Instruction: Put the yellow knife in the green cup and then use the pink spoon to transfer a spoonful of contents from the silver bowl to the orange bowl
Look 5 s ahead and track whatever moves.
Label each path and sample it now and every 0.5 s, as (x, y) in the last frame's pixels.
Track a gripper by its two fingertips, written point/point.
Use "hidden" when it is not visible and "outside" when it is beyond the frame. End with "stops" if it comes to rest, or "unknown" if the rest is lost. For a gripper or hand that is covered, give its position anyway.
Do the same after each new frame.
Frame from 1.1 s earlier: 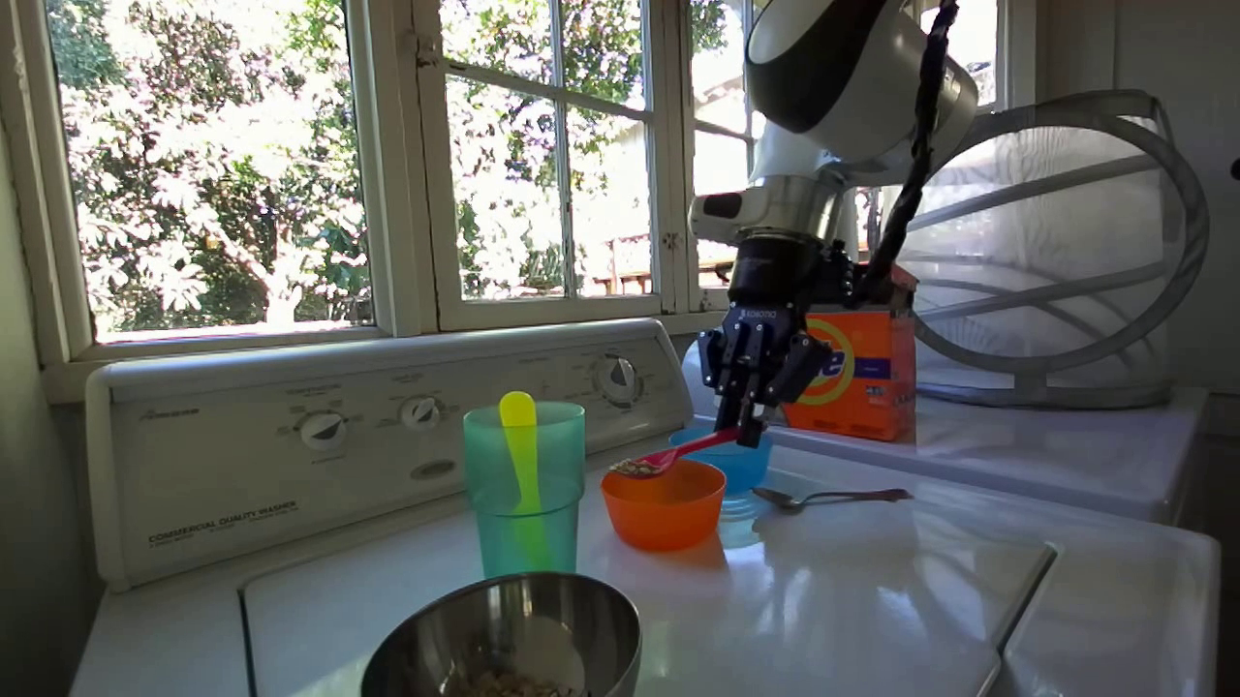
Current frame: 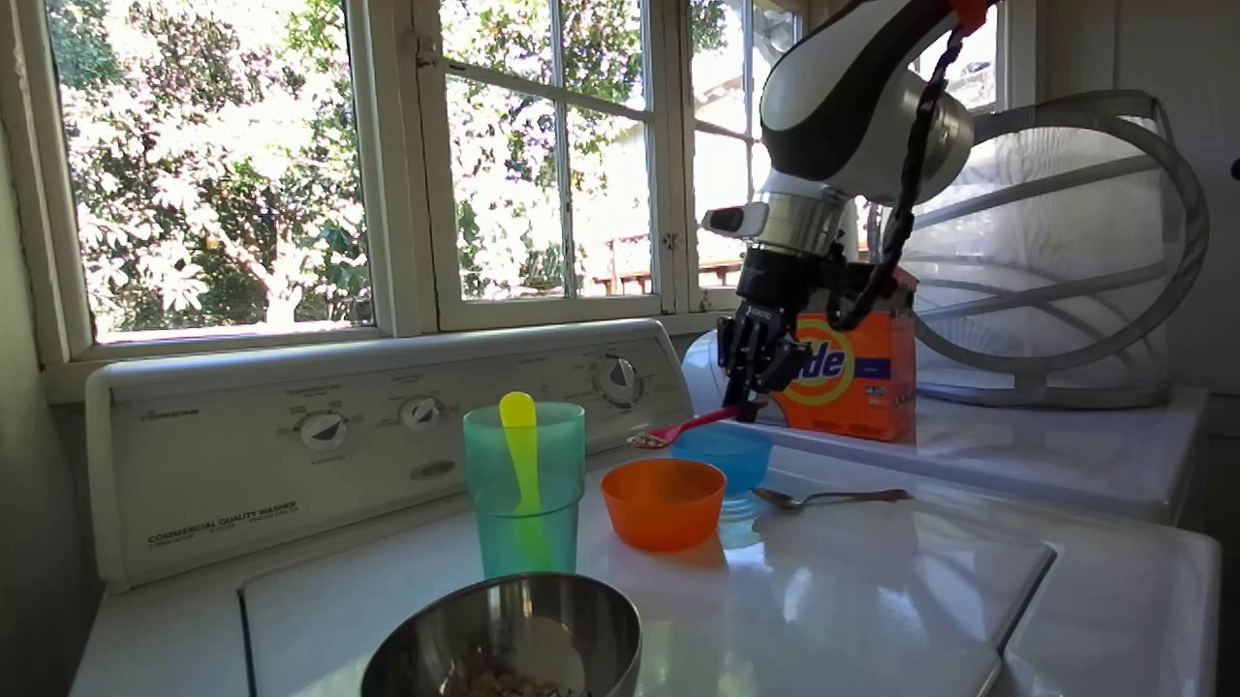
pink plastic spoon: (678, 430) (688, 439) (698, 433) (709, 420) (706, 418) (698, 419) (691, 424) (690, 412) (688, 399) (694, 421) (707, 463)
gripper: (731, 413)/(743, 421) (734, 415)/(747, 424) (739, 408)/(755, 417) (742, 389)/(759, 400) (743, 386)/(760, 397) (714, 379)/(732, 390) (721, 387)/(742, 397) (720, 360)/(741, 369) (701, 348)/(721, 358) (710, 371)/(731, 381) (722, 425)/(742, 436)

